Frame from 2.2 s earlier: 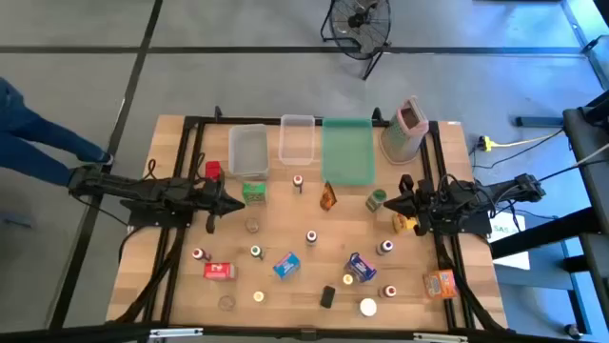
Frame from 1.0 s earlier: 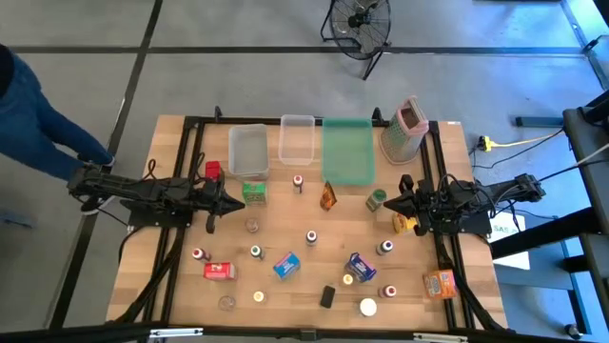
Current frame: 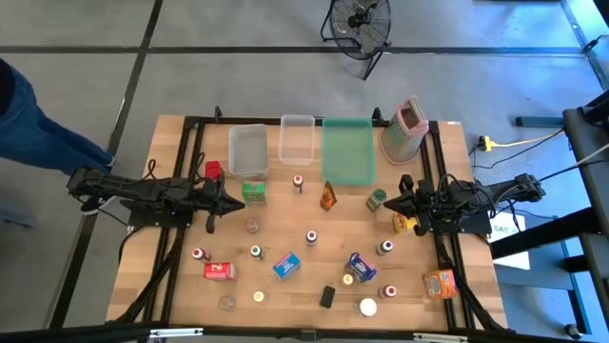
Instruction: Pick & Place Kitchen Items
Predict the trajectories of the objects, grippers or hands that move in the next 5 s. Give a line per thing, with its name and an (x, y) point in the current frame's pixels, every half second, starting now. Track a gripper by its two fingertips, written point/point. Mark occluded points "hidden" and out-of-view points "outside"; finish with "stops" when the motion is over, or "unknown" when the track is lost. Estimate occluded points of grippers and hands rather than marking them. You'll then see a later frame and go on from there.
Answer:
robot's left gripper: (245, 207)/(245, 207) (245, 207)/(245, 207) (245, 207)/(245, 207) (246, 203)/(246, 204) (246, 195)/(246, 195) (246, 194)/(246, 194) (245, 191)/(245, 191) (239, 183)/(239, 184) (234, 180)/(230, 186) (229, 169)/(223, 176) (229, 170)/(223, 176)
robot's right gripper: (384, 205)/(384, 205) (384, 205)/(384, 205) (384, 205)/(384, 205) (384, 204)/(384, 204) (391, 197)/(391, 197) (405, 190)/(405, 190) (407, 167)/(406, 157) (387, 177)/(393, 166) (390, 184)/(399, 178) (380, 197)/(392, 192) (373, 201)/(389, 194)

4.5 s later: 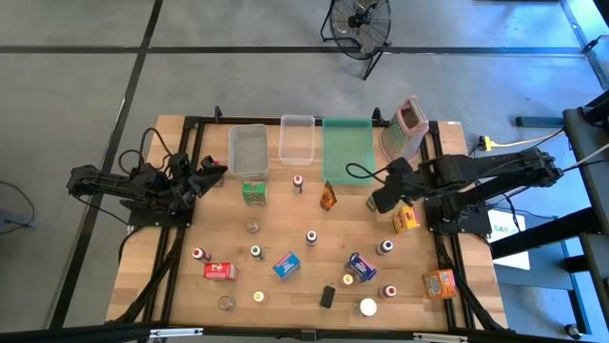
green-lidded spice jar: (376, 200) hidden hidden hidden hidden (376, 200) (376, 200) (376, 200) (376, 196) (358, 185) (325, 174)
robot's left gripper: (229, 169)/(223, 176) (229, 170)/(223, 176) (229, 175)/(222, 182) (229, 177)/(221, 183) (229, 178)/(222, 185) (229, 178)/(222, 185) (229, 178)/(222, 185) (229, 178)/(222, 185) (229, 178)/(222, 186) (231, 176)/(227, 186) (237, 165)/(237, 178)
robot's right gripper: (380, 197)/(392, 192) (373, 201)/(389, 194) (371, 202)/(388, 195) (372, 200)/(388, 193) (373, 203)/(388, 196) (371, 201)/(386, 194) (369, 205)/(384, 196) (371, 206)/(381, 200) (379, 205)/(389, 198) (364, 192)/(374, 185) (325, 180)/(333, 171)

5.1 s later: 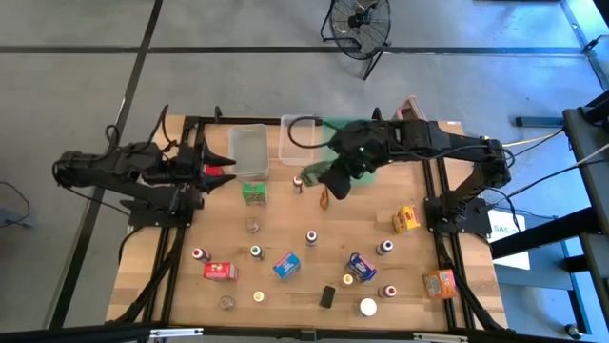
green-lidded spice jar: (318, 172) (308, 175) (306, 181) (304, 187) (304, 188) (305, 188) (305, 188) (303, 186) (302, 184) (299, 177) (284, 155)
robot's left gripper: (239, 164)/(239, 176) (259, 164)/(259, 176) (286, 171)/(285, 182) (295, 178)/(293, 189) (296, 180)/(292, 194) (298, 179)/(294, 195) (301, 182)/(298, 197) (302, 184)/(299, 199) (302, 186)/(299, 198) (300, 181)/(298, 193) (284, 159)/(285, 172)
robot's right gripper: (318, 180)/(324, 170) (310, 182)/(315, 171) (305, 192)/(308, 180) (306, 196)/(309, 183) (306, 196)/(310, 184) (307, 196)/(310, 184) (306, 196)/(309, 183) (305, 196)/(308, 183) (305, 196)/(308, 183) (305, 194)/(310, 176) (329, 163)/(337, 144)

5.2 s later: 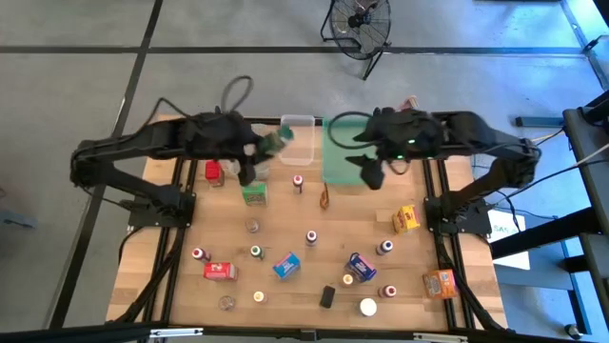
green-lidded spice jar: (273, 142) (250, 123) (258, 130) (262, 133) (267, 137) (271, 138) (274, 137) (278, 135) (279, 136) (280, 137) (288, 139)
robot's left gripper: (268, 141)/(272, 153) (249, 125)/(257, 133) (259, 132)/(267, 138) (266, 119)/(272, 130) (272, 125)/(273, 141) (285, 130)/(282, 148) (291, 130)/(287, 147) (291, 132)/(287, 150) (291, 140)/(285, 157) stops
robot's right gripper: (347, 158)/(354, 139) (387, 149)/(394, 129) (417, 155)/(420, 134) (394, 152)/(399, 132) (335, 135)/(340, 110) (305, 141)/(310, 115) (294, 146)/(299, 119) (291, 147)/(297, 118) (275, 153)/(281, 125) (270, 153)/(274, 130) (275, 152)/(279, 134)

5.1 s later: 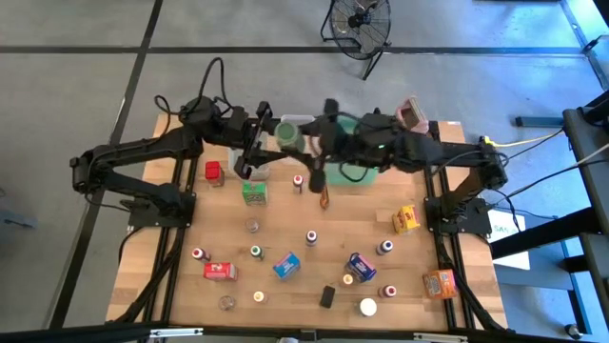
green-lidded spice jar: (290, 139) (319, 144) (315, 169) (320, 185) (318, 192) (316, 196) (310, 198) (309, 199) (305, 199) stops
robot's left gripper: (293, 136)/(286, 155) (272, 126)/(270, 144) (286, 138)/(281, 156) (291, 145)/(285, 163) (302, 166)/(292, 190) (308, 170)/(297, 196) (309, 183)/(296, 206) (309, 185)/(296, 208) (309, 190)/(296, 211) (306, 194)/(296, 210) (306, 191)/(296, 206)
robot's right gripper: (283, 147)/(287, 129) (312, 155)/(314, 144) (311, 180)/(310, 171) (316, 194)/(312, 185) (315, 206)/(311, 195) (310, 203)/(307, 194) (306, 207)/(304, 199) (305, 207)/(302, 199) (299, 205)/(297, 198) (299, 204)/(297, 197) (299, 200)/(297, 192)

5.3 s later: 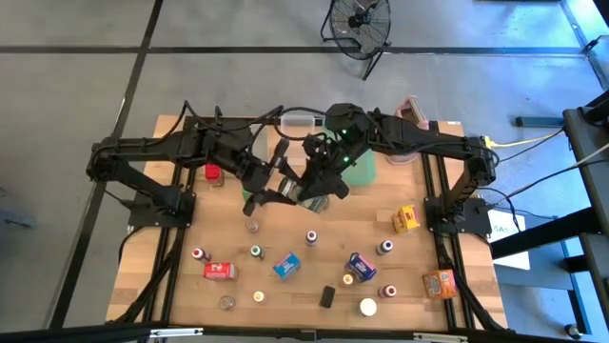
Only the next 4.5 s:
green-lidded spice jar: (304, 195) (287, 178) (256, 147) (244, 140) (238, 141) (238, 142) hidden hidden hidden (239, 140)
robot's left gripper: (306, 190)/(297, 205) (293, 170)/(287, 186) (257, 136)/(256, 150) (238, 128)/(238, 140) (239, 132)/(239, 143) stops
robot's right gripper: (298, 198)/(294, 189) (313, 181)/(308, 169) (329, 185)/(322, 168) (321, 190)/(316, 168) (318, 188)/(313, 166) (318, 188)/(314, 166) (317, 192)/(311, 171) (317, 185)/(312, 165) stops

